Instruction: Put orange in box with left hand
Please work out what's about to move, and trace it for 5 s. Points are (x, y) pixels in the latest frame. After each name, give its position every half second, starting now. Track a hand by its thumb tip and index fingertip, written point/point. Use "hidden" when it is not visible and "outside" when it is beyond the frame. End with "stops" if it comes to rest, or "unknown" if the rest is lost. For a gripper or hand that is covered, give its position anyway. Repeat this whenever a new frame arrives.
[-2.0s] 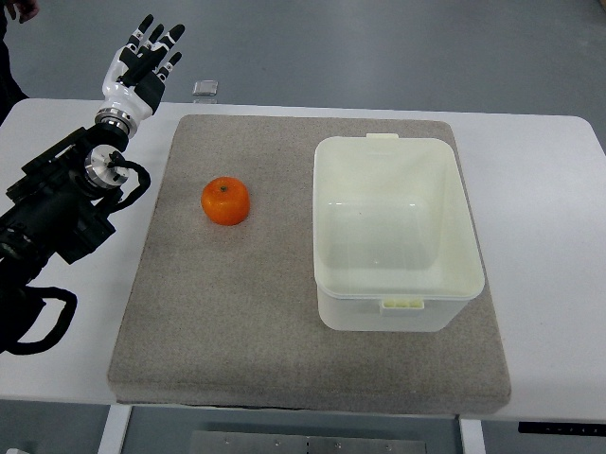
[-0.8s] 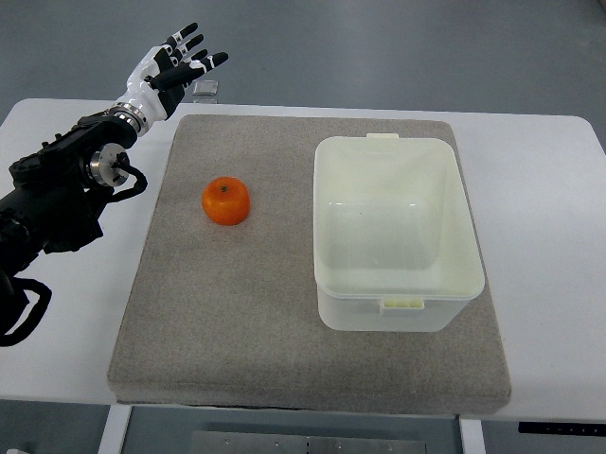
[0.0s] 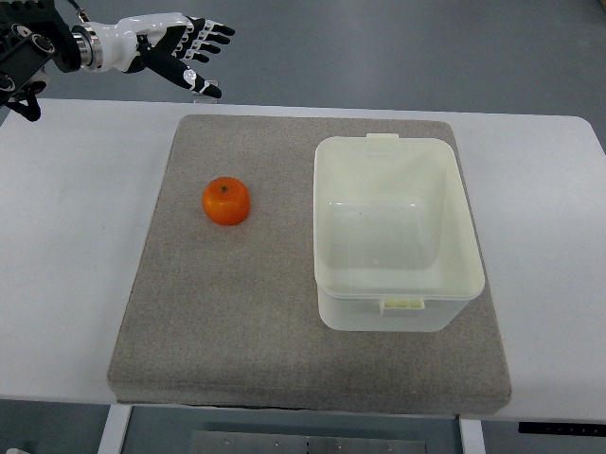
left robot hand: (220, 96)/(234, 32) (201, 155)/(256, 100) (185, 179)/(249, 139) (196, 202)/(263, 166) (189, 220)/(257, 186) (188, 226)/(254, 193) (193, 225)/(259, 191) (195, 227)/(261, 197) (201, 226)/(265, 198) (205, 227)/(264, 202) (205, 227)/(253, 208)

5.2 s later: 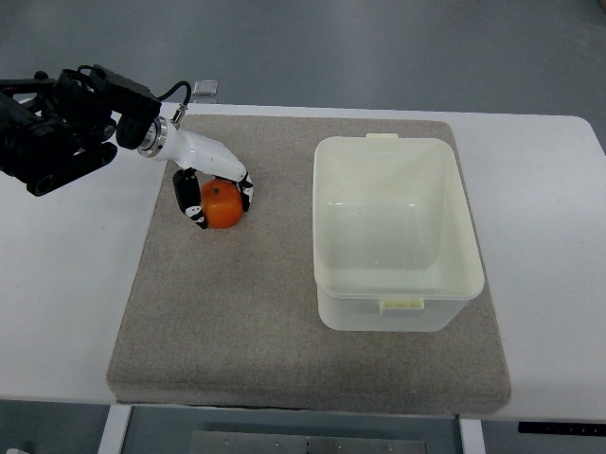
orange: (220, 204) (234, 182) (249, 160) (282, 158) (341, 190) (374, 214) (385, 216) (399, 222) (414, 229) (405, 236) (397, 239)
left robot hand: (205, 227)/(246, 210) (221, 208)/(264, 186) (237, 189)/(281, 162) (266, 190)/(319, 163) (321, 221)/(378, 199) (352, 243)/(409, 226) (364, 246)/(420, 227) (359, 225)/(425, 197) (349, 200)/(429, 161) (294, 133)/(361, 81) (251, 97)/(289, 32)

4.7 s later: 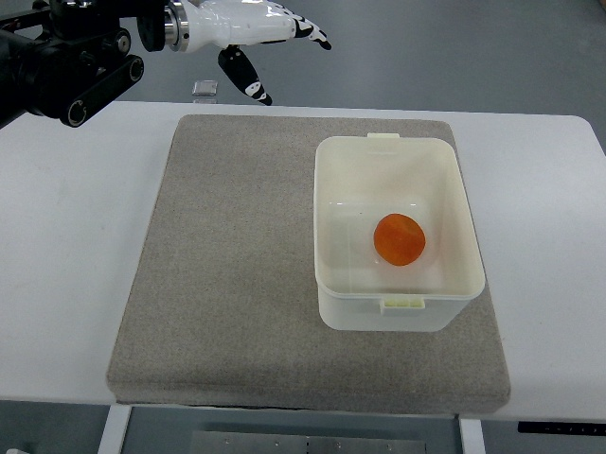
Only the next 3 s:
left robot hand: (270, 104)/(329, 48) (240, 92)/(266, 23) (222, 65)/(204, 3) (208, 54)/(173, 5) (194, 49)/(155, 10) (184, 41)/(146, 13) (173, 33)/(137, 15)

